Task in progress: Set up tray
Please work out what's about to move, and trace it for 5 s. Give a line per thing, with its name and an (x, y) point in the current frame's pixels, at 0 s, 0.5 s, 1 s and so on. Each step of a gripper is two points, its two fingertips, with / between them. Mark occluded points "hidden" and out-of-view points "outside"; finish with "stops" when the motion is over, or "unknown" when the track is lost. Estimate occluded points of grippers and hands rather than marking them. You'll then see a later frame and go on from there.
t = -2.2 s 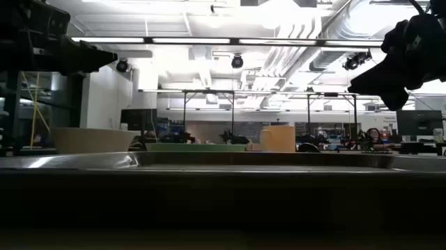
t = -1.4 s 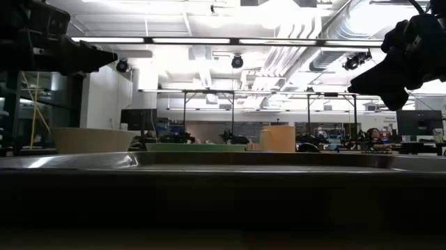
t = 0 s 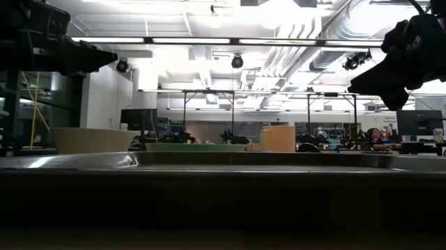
robot's right gripper: (351, 85)/(350, 89) (351, 85)/(350, 89) (351, 85)/(350, 89) (351, 85)/(350, 89) (345, 56)/(343, 61) (342, 47)/(341, 52) (341, 44)/(341, 49) (341, 29)/(342, 32) (320, 19)/(322, 20) (303, 32)/(304, 33) (302, 51)/(303, 53)

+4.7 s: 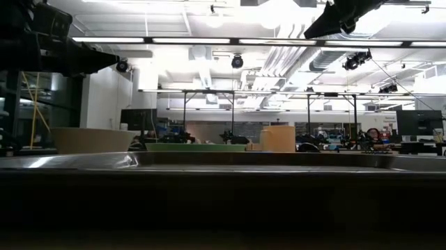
robot's right gripper: (303, 38)/(304, 39) (300, 61)/(302, 63) (298, 84)/(301, 86) (294, 85)/(297, 86) (284, 94)/(287, 95) (284, 98)/(287, 98) (285, 116)/(288, 117) (286, 121)/(289, 121) (287, 121)/(290, 121) (287, 128)/(291, 128) (288, 130)/(291, 130)

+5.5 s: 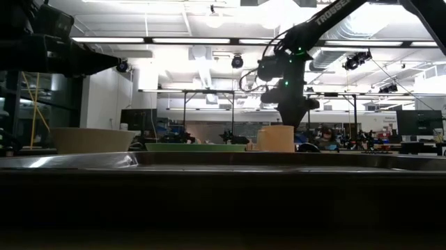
peach mug: (277, 141) (277, 141) (278, 141) (278, 141) (280, 132) (283, 121) (284, 101) (276, 95) (260, 86) (240, 74) (226, 60)
robot's right gripper: (288, 135)/(291, 135) (287, 136)/(290, 136) (287, 136)/(288, 136) (286, 135)/(286, 135) (287, 135)/(287, 135) (290, 120)/(290, 120) (293, 96)/(293, 96) (290, 91)/(290, 91) (273, 85)/(273, 85) (259, 75)/(259, 75) (248, 65)/(248, 65)

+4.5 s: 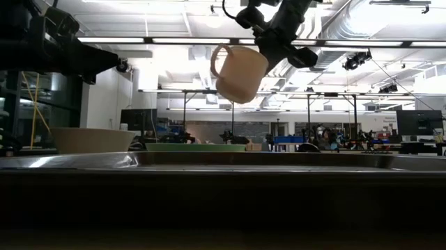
peach mug: (240, 74) (226, 60) (212, 48) (211, 56) (210, 64) (210, 74) (212, 83) (219, 87) (219, 88) (215, 87) (211, 87)
robot's left gripper: (119, 63)/(116, 59) (117, 61)/(113, 56) (116, 49)/(111, 45) (114, 47)/(109, 42) (114, 47)/(108, 42) (123, 50)/(118, 45) (146, 41)/(141, 37) (177, 45)/(172, 41) (178, 57)/(174, 53) (179, 61)/(176, 57) (177, 68)/(175, 65)
robot's right gripper: (259, 75)/(259, 75) (248, 65)/(248, 65) (236, 55)/(236, 55) (223, 61)/(223, 61) (226, 65)/(226, 65) (235, 79)/(235, 79) (237, 85)/(237, 85) (242, 87)/(242, 87) (241, 89)/(241, 89) (238, 88)/(238, 88) (234, 86)/(234, 86)

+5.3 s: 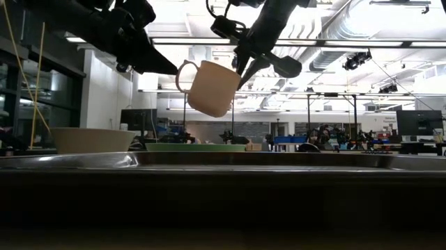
peach mug: (211, 88) (214, 89) (211, 87) (206, 85) (198, 88) (196, 91) (196, 91) (195, 92) (194, 93) (192, 95) (191, 97)
robot's left gripper: (176, 71)/(174, 69) (176, 70)/(175, 68) (177, 69)/(175, 67) (176, 71)/(175, 69) (176, 72)/(176, 70) (174, 75)/(174, 74) (174, 75)/(174, 74) (174, 75)/(173, 74) (172, 78)/(172, 77) (170, 80)/(170, 79) (169, 82)/(169, 81)
robot's right gripper: (234, 87)/(234, 87) (238, 88)/(238, 88) (235, 87)/(235, 87) (231, 84)/(231, 84) (220, 91)/(220, 91) (220, 91)/(220, 91) (220, 91)/(220, 91) (219, 90)/(219, 90) (214, 86)/(219, 90) (212, 84)/(219, 89) (216, 85)/(223, 90)

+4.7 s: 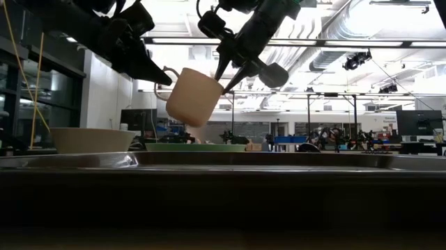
peach mug: (192, 97) (191, 98) (186, 100) (182, 101) (177, 103) (174, 119) (174, 120) (175, 117) (169, 112) (165, 106) (170, 104)
robot's left gripper: (169, 82)/(169, 81) (169, 81)/(168, 80) (166, 79)/(165, 76) (157, 74)/(155, 72) (153, 81)/(152, 79) (163, 93)/(163, 91) (162, 95)/(162, 93) (169, 88)/(169, 87) (177, 94)/(178, 92) (179, 88)/(181, 86) (185, 85)/(186, 83)
robot's right gripper: (214, 85)/(220, 90) (220, 86)/(227, 91) (238, 75)/(244, 79) (238, 74)/(245, 78) (238, 74)/(245, 78) (240, 74)/(246, 78) (242, 75)/(248, 79) stops

